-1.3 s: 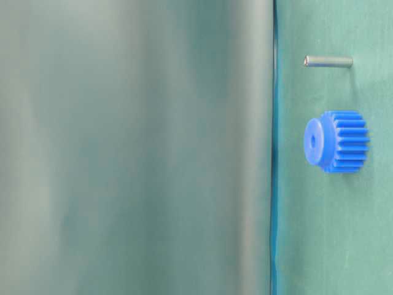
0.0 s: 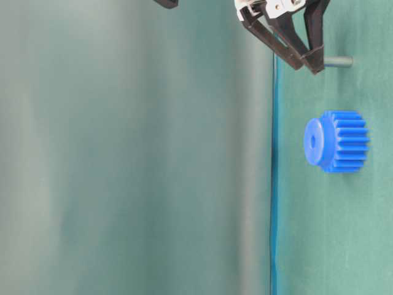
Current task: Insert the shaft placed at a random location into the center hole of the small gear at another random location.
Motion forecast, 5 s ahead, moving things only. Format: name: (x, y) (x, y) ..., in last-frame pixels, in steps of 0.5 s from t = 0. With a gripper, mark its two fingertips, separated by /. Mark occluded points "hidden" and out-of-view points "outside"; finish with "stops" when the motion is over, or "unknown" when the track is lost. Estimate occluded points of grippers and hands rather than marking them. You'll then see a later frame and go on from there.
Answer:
small metal shaft: (329, 61) (305, 64) (282, 66) (264, 75) (268, 111) (272, 145) (289, 144) (307, 143) (321, 142) (323, 141) hidden
black robot gripper: (317, 72)/(298, 68) (292, 74)/(278, 72) (267, 77)/(258, 76) (248, 87)/(243, 86) (251, 122)/(246, 122) (254, 157)/(250, 156) (272, 156)/(268, 156) (290, 156)/(285, 155) (303, 156)/(299, 154) (305, 154)/(301, 152) (309, 154)/(297, 148)

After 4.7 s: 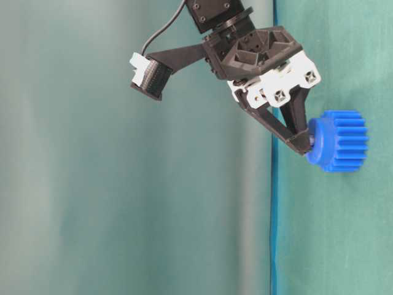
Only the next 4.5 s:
black robot gripper: (306, 153)/(302, 152) (311, 154)/(294, 146) (282, 143)/(270, 137) (253, 131)/(245, 128) (238, 82)/(225, 80) (238, 57)/(224, 59) (238, 47)/(224, 51) stops

